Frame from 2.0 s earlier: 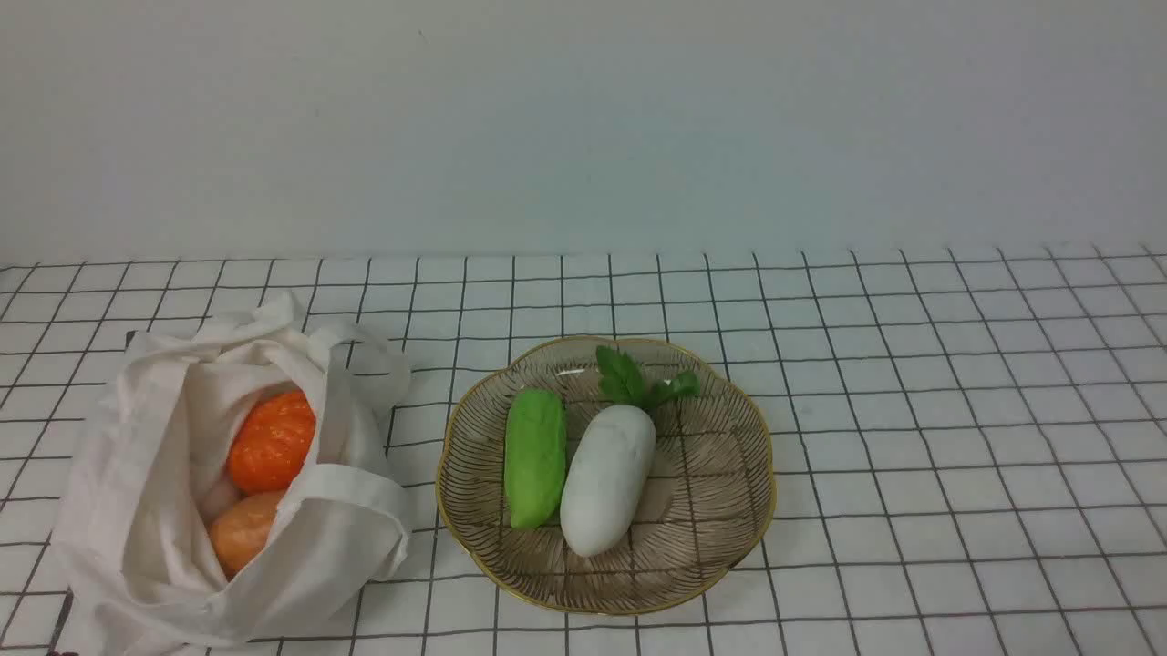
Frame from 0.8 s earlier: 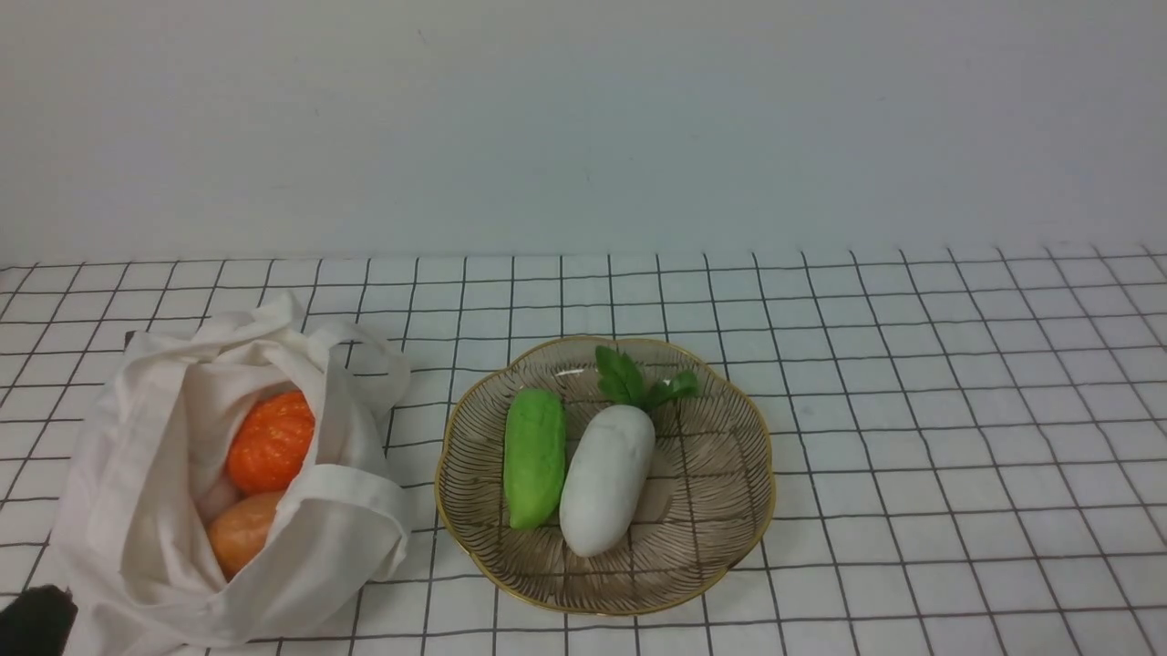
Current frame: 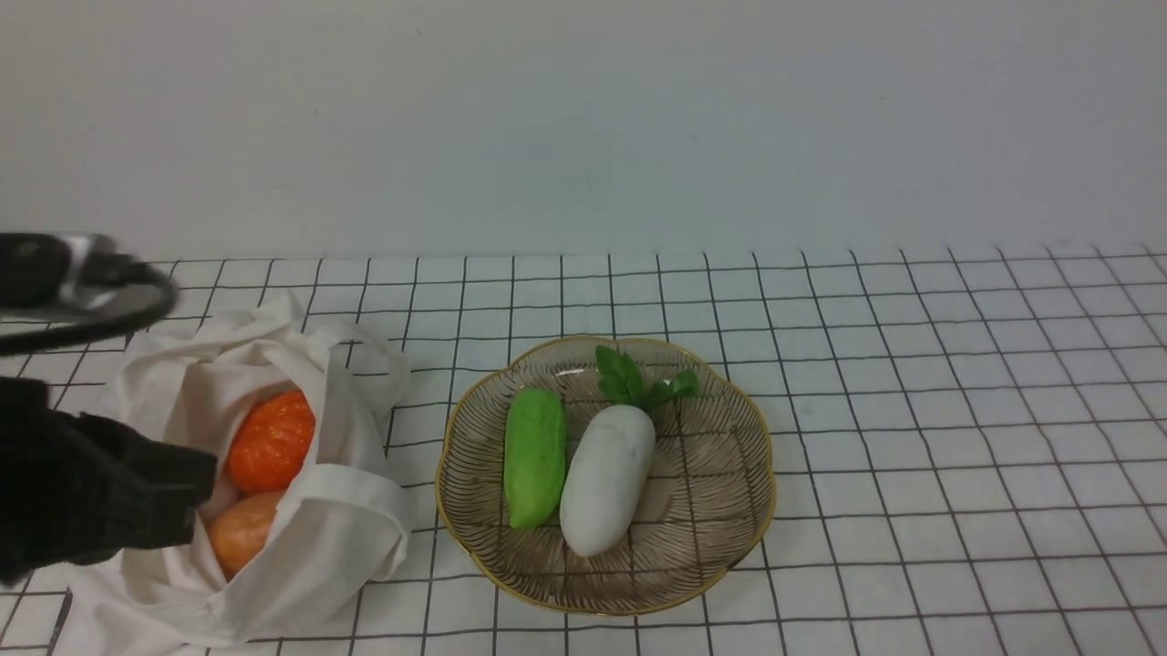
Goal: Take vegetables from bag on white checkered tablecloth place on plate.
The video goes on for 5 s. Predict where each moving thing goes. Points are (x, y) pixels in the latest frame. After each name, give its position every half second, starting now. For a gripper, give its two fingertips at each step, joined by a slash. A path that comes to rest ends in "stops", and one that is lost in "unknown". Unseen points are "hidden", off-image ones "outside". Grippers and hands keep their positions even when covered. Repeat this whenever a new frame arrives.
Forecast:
brown potato: (253, 530) (252, 532) (251, 535) (253, 539) (252, 526) (252, 515) (253, 509) (253, 510) (245, 500) (278, 477) (481, 441)
robot's left gripper: (206, 478)/(206, 478) (239, 446)/(241, 447) (229, 481)/(274, 517) (239, 514)/(285, 548) (250, 520)/(294, 544) (193, 474)/(236, 501) (177, 404)/(177, 404) (206, 472)/(260, 491) (235, 501)/(297, 519) (211, 385)/(278, 403) (428, 306)/(490, 322)

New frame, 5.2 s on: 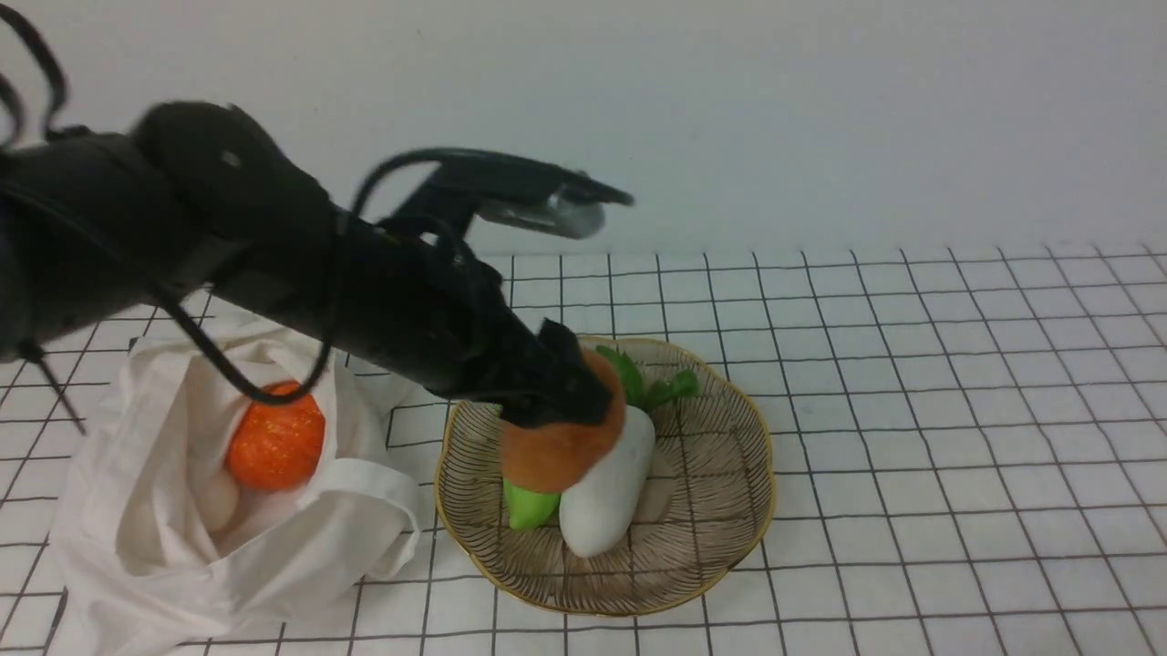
brown potato: (562, 426) (627, 447) (693, 468) stops
robot's left gripper: (543, 386)/(600, 408) (661, 445)/(725, 467) (660, 386)/(720, 405) (356, 130)/(356, 130) (40, 291)/(40, 291) (32, 340)/(32, 340) (44, 554)/(44, 554) (62, 654)/(62, 654) outside stops

